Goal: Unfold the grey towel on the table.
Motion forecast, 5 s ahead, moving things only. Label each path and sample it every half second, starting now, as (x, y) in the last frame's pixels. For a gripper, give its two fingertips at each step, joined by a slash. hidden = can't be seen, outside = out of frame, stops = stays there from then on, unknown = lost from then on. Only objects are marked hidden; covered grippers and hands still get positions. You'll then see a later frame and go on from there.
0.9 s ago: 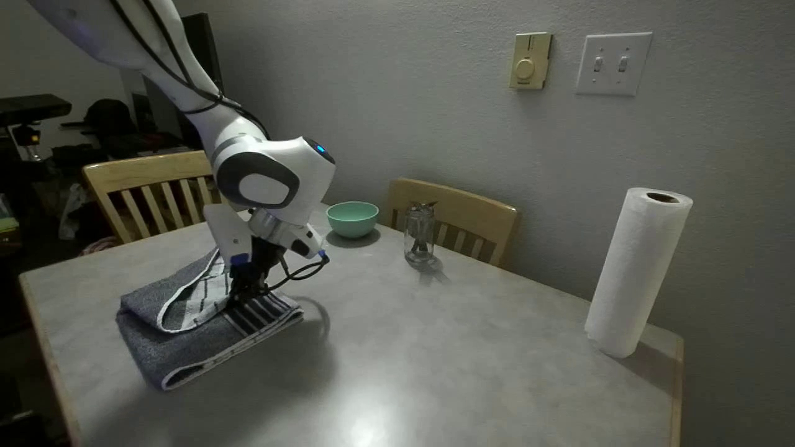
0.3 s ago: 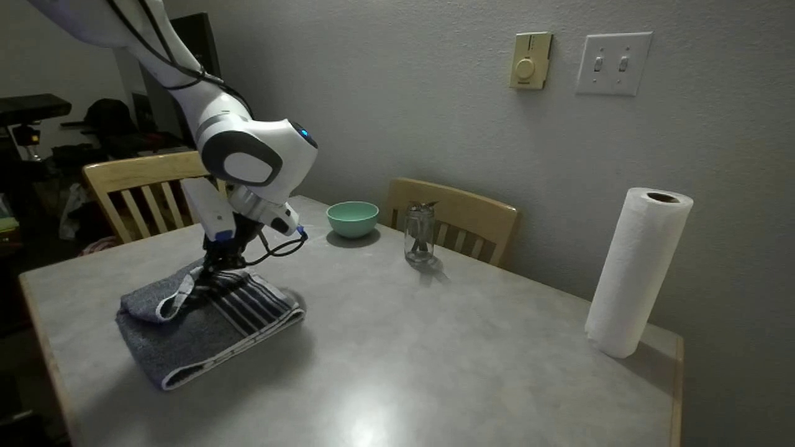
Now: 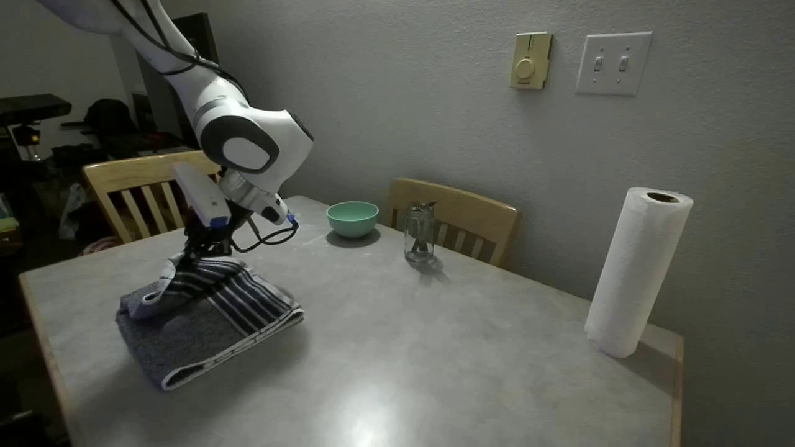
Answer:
gripper: (185, 263)/(184, 262) (163, 244)/(162, 242) (143, 242)/(142, 240) (146, 254)/(139, 238) (168, 267)/(153, 236) (184, 276)/(172, 244) (187, 261)/(177, 227) (188, 275)/(178, 240) (186, 305)/(177, 272) (201, 315)/(193, 283) (219, 324)/(210, 293)

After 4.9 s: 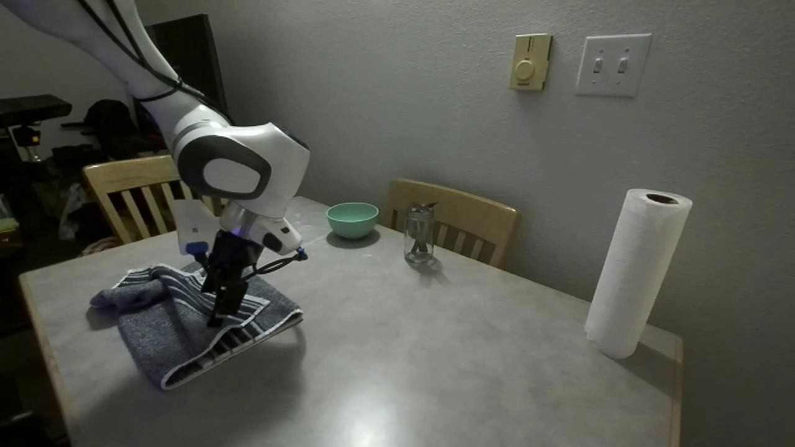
grey striped towel: (195, 317) (195, 317) (195, 315) (190, 306) (187, 301) (194, 299) (211, 308) (228, 317) (238, 323) stops
gripper: (215, 324)/(207, 293) (234, 327)/(223, 295) (235, 334)/(223, 304) (232, 322)/(227, 309) (230, 310)/(230, 309) (240, 300)/(239, 299) (260, 294)/(260, 293) (271, 308)/(271, 307) (276, 319)/(274, 310) (245, 288)/(241, 264) (216, 256)/(219, 227)

